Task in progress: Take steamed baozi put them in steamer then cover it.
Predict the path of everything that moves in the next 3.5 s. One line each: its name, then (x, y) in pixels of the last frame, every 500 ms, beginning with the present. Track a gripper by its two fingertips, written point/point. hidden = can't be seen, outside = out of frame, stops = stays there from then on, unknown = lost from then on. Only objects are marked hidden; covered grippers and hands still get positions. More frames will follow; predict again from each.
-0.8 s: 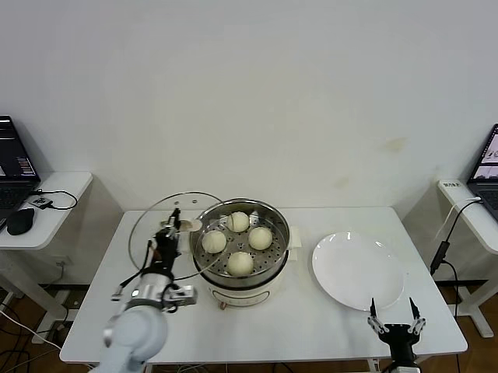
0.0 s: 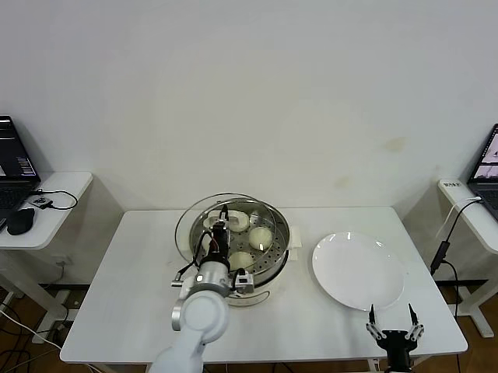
glass steamer lid: (226, 233) (233, 235) (240, 237) stops
robot's left gripper: (225, 205)/(225, 207) (238, 208)/(238, 210) (241, 211)/(241, 213) (244, 212)/(245, 213) (242, 211)/(244, 223) (210, 225)/(225, 249) (161, 261)/(197, 274) (136, 297)/(173, 300)
robot's right gripper: (409, 305)/(374, 304) (405, 306)/(370, 306) (401, 307)/(367, 308) (401, 308)/(366, 309) (397, 309)/(363, 310) (393, 311)/(359, 313) (378, 310)/(345, 315) (363, 314)/(330, 321)

